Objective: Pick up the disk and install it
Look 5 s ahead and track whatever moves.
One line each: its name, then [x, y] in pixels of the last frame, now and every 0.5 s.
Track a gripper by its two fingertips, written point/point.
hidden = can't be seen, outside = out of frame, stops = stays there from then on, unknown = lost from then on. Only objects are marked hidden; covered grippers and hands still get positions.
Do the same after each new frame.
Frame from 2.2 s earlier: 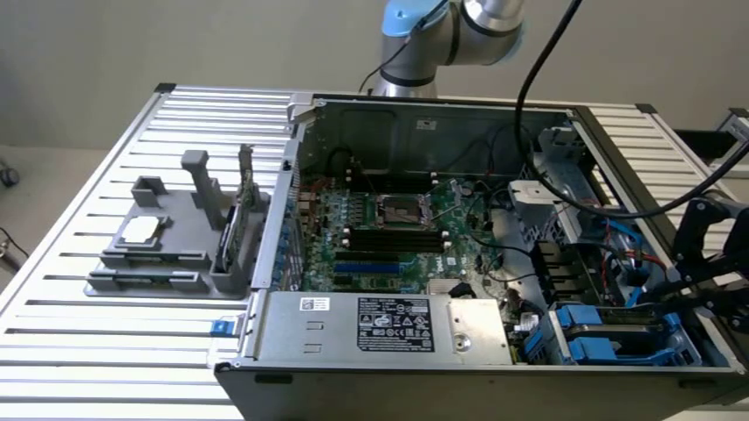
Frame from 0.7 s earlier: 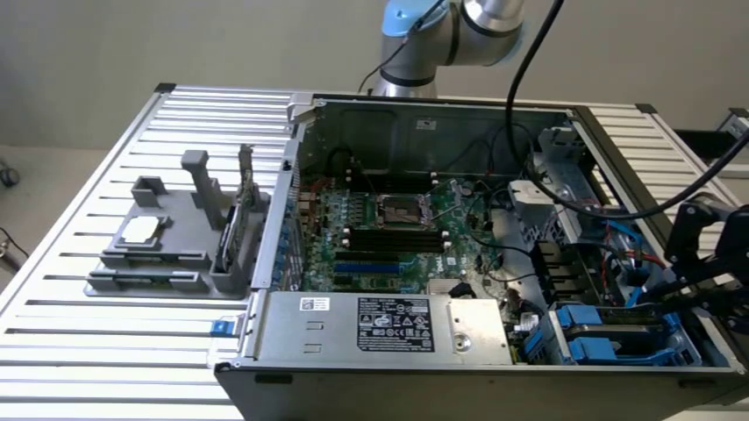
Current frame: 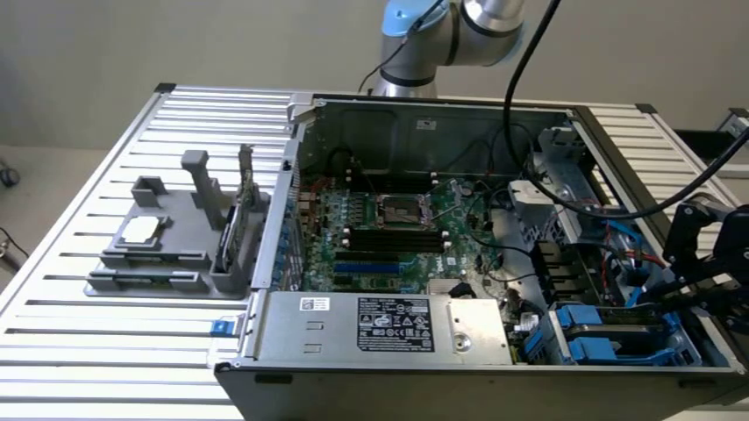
gripper: [656, 308]/[646, 296] [657, 307]/[647, 295] [657, 307]/[647, 295] [655, 307]/[646, 296] [654, 307]/[645, 295] [651, 304]/[647, 299] [648, 302]/[646, 300] [647, 301]/[646, 300] [650, 293]/[650, 293] [654, 286]/[654, 286] [659, 287]/[651, 278]

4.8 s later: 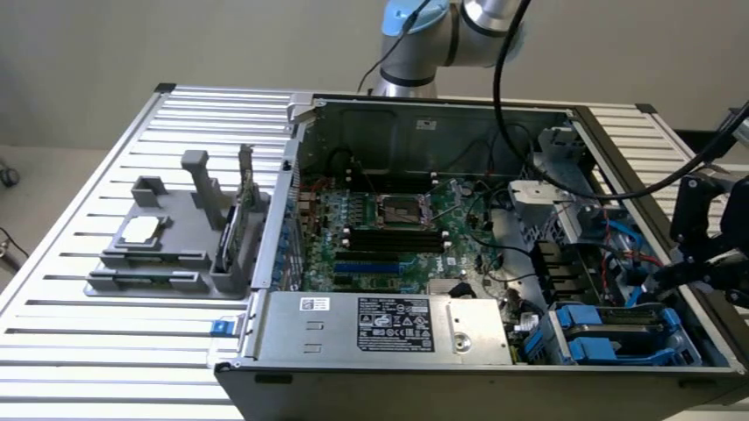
gripper: [656, 284]/[655, 282] [663, 292]/[647, 272] [662, 293]/[646, 274] [659, 297]/[644, 278] [661, 300]/[645, 281] [663, 302]/[647, 283] [661, 305]/[645, 286] stops

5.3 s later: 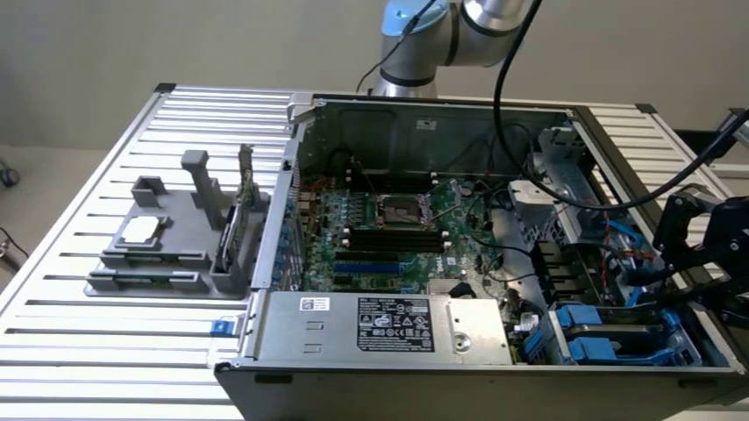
gripper: [656, 303]/[640, 284] [655, 302]/[640, 283] [656, 301]/[640, 283] [660, 301]/[645, 283] [663, 301]/[648, 283] [663, 302]/[648, 284] [655, 302]/[640, 284] [644, 302]/[629, 283] [632, 299]/[617, 281] [624, 293]/[609, 274] [626, 293]/[611, 275]

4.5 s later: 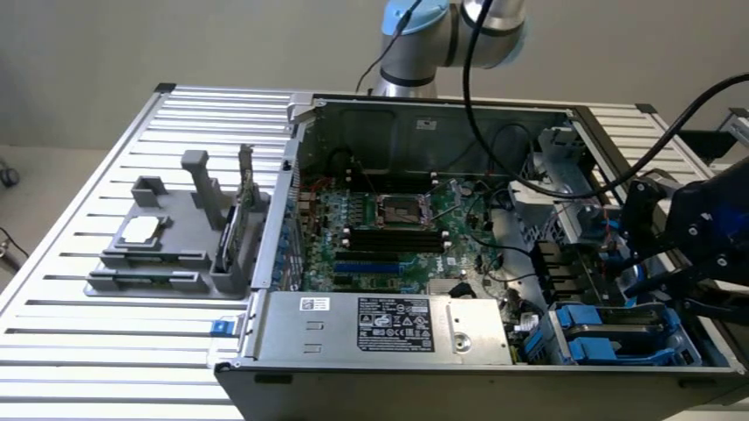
gripper: [624, 293]/[609, 274] [626, 293]/[611, 275] [635, 298]/[620, 279] [640, 306]/[624, 287] [644, 311]/[628, 292] [649, 313]/[633, 294] [654, 316]/[638, 297] stops

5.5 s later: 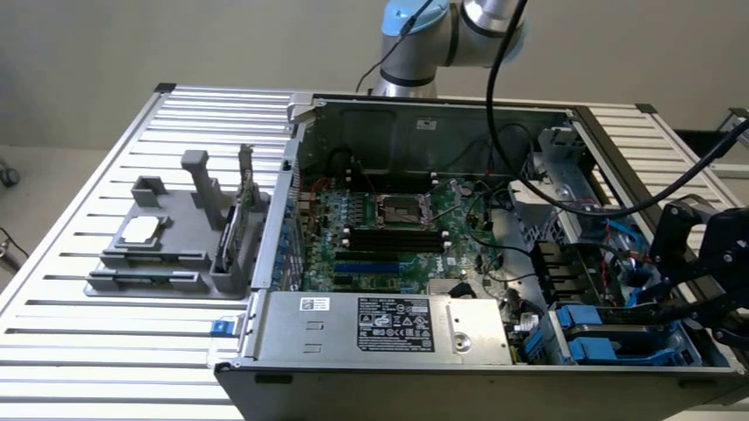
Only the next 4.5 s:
gripper: [652, 319]/[638, 299] [652, 318]/[638, 299] [654, 318]/[640, 298] [655, 318]/[641, 299] [653, 314]/[645, 303] [652, 313]/[646, 304] [651, 311]/[647, 305] [651, 309]/[647, 303] [645, 306]/[641, 300] [629, 306]/[625, 299]

